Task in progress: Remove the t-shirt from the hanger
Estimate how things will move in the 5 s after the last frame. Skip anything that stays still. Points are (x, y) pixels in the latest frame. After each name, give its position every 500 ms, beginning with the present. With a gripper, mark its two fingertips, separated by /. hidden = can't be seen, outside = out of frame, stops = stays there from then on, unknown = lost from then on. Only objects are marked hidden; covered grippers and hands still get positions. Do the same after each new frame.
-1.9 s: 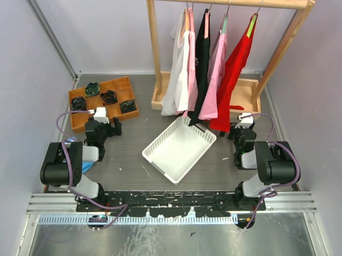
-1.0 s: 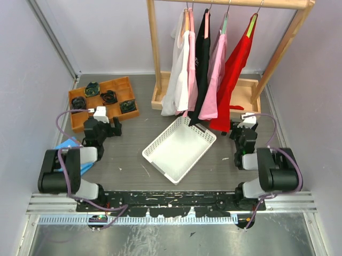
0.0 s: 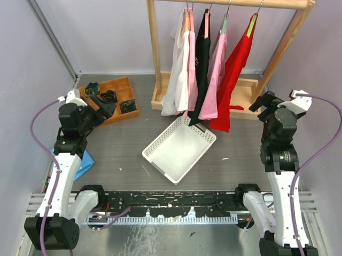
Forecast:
robot's left gripper: (102, 112)/(115, 104) (98, 115)/(113, 107) (100, 114)/(115, 108) (114, 110)/(132, 109) (122, 113)/(141, 115) stops
robot's right gripper: (261, 96)/(280, 108) (266, 87)/(290, 97) (268, 72)/(292, 81) (264, 56)/(287, 63) (247, 37)/(268, 45) (224, 41)/(246, 48) (230, 42)/(253, 49) (238, 42)/(260, 48) (234, 46)/(251, 50) (241, 47)/(252, 50) (247, 48)/(253, 50)

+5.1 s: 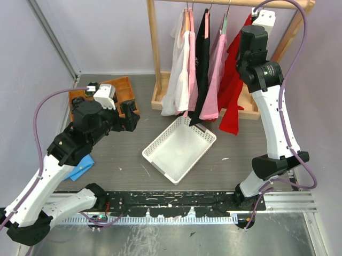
red t-shirt: (235, 74) (235, 74) (239, 74) (243, 75) (245, 89) (260, 90) (288, 86) (281, 97) (243, 114) (238, 126) (221, 131)
lime green hanger: (255, 26) (258, 26) (262, 29) (267, 32) (268, 46) (291, 46) (331, 38) (305, 54) (254, 77) (238, 92) (212, 104)
robot's left gripper: (120, 112)/(140, 115) (119, 111)/(139, 113) (117, 110)/(137, 113) (118, 110)/(138, 113) (118, 111)/(137, 114) (119, 109)/(138, 114) (123, 108)/(140, 114) (132, 101)/(146, 111) (154, 99)/(168, 110) (168, 111)/(184, 124) (153, 111)/(172, 121)
robot's right gripper: (248, 48)/(252, 50) (250, 48)/(255, 48) (259, 42)/(264, 43) (263, 51)/(268, 52) (265, 72)/(269, 73) (283, 77)/(288, 78) (325, 81)/(331, 82) (295, 93)/(301, 93) (264, 110)/(268, 110) (258, 125)/(262, 123) (234, 133)/(237, 130)

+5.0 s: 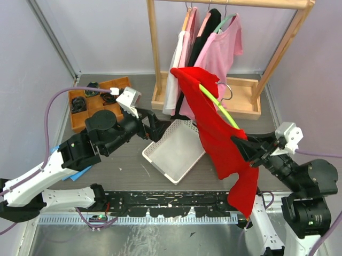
red t-shirt: (220, 131) (221, 133) (222, 133) (234, 133) (241, 134) (239, 135) (236, 137) stops
lime green hanger: (211, 104) (213, 107) (222, 102) (245, 104) (259, 105) (256, 105) (253, 106) (253, 106) (253, 106) (252, 107) (252, 108)
robot's left gripper: (152, 111)/(171, 121) (156, 113)/(175, 122) (165, 111)/(185, 122) (186, 108)/(206, 122) (194, 109)/(214, 123) (191, 107)/(212, 122) (190, 111)/(211, 124) (211, 95)/(233, 109) (222, 88)/(246, 102) (227, 88)/(250, 101) (232, 86)/(251, 96)
robot's right gripper: (232, 133)/(235, 130) (234, 135)/(237, 132) (242, 131)/(245, 129) (259, 139)/(262, 138) (265, 138)/(269, 137) (261, 135)/(265, 134) (258, 132)/(262, 131) (258, 132)/(262, 131) (257, 132)/(261, 132) (257, 133)/(261, 132) (257, 135)/(261, 135)

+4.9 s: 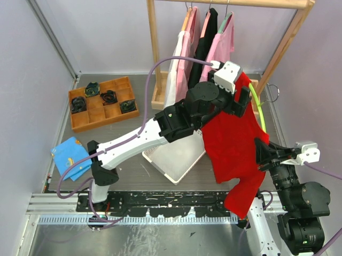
red t-shirt: (235, 138) (234, 137) (235, 138) (237, 137) (235, 138) (233, 139) (233, 139) (233, 141) (231, 139) (230, 135) (229, 131)
lime green hanger: (252, 108) (251, 109) (254, 108) (255, 107) (251, 108) (247, 109) (247, 111) (247, 113) (242, 107) (234, 97) (230, 91)
robot's left gripper: (231, 85)/(252, 96) (244, 89)/(244, 89) (251, 100)/(251, 100) (243, 113)/(252, 123) (241, 97)/(257, 120) (258, 100)/(272, 122) (262, 104)/(263, 106) (263, 105)/(263, 105) (252, 91)/(252, 91) (242, 79)/(242, 79) (233, 64)/(233, 64)
robot's right gripper: (257, 135)/(261, 134) (257, 135)/(261, 135) (259, 135)/(263, 134) (260, 133)/(264, 133) (257, 133)/(260, 133) (253, 134)/(257, 134) (253, 136)/(257, 135) (252, 137)/(261, 135) (248, 139)/(266, 136) (248, 144)/(265, 142) (248, 151)/(261, 150)

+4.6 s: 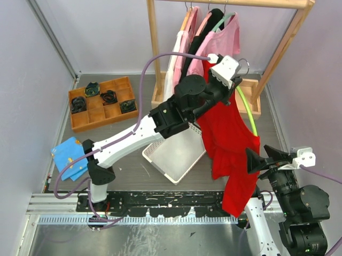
red t-shirt: (230, 134) (229, 131) (229, 127) (229, 122) (230, 118) (231, 118) (227, 122) stops
lime green hanger: (232, 95) (229, 90) (226, 85) (226, 82) (228, 82) (229, 82) (226, 89) (224, 87) stops
robot's left gripper: (241, 77)/(241, 77) (233, 63)/(233, 63) (232, 63)/(232, 63) (231, 59)/(231, 59) (232, 55)/(232, 55) (233, 58)/(233, 58) (231, 64)/(231, 64) (230, 62)/(230, 62) stops
robot's right gripper: (248, 145)/(265, 143) (249, 152)/(260, 150) (255, 154)/(262, 153) (254, 153)/(254, 153) (249, 162)/(249, 162) (249, 161)/(257, 159) (255, 149)/(265, 148) (253, 147)/(256, 147) (252, 153)/(255, 152) (249, 153)/(260, 151) (253, 147)/(253, 147)

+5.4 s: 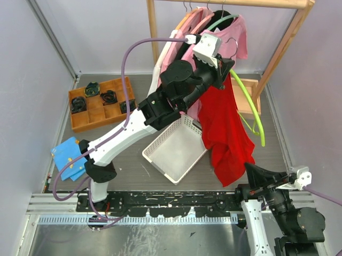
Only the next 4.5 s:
red t-shirt: (223, 119) (220, 123) (219, 125) (219, 127) (220, 125) (220, 125) (221, 126) (223, 124) (228, 119) (231, 117)
lime green hanger: (229, 87) (230, 89) (230, 97) (231, 104) (238, 106) (241, 108) (241, 111) (248, 110) (256, 106) (260, 106)
robot's left gripper: (232, 59)/(232, 59) (233, 61)/(233, 61) (230, 67)/(230, 67) (243, 81)/(243, 81) (249, 82)/(249, 82) (250, 84)/(250, 84) (251, 87)/(251, 87) (236, 78)/(255, 90) (225, 86)/(243, 101) (244, 98)/(258, 112)
robot's right gripper: (247, 160)/(247, 160) (248, 163)/(254, 162) (271, 155)/(282, 155) (263, 130)/(278, 129) (257, 123)/(272, 123) (254, 124)/(266, 124) (257, 127)/(261, 127) (263, 126)/(266, 125) (272, 122)/(275, 123) (274, 122)/(277, 122)

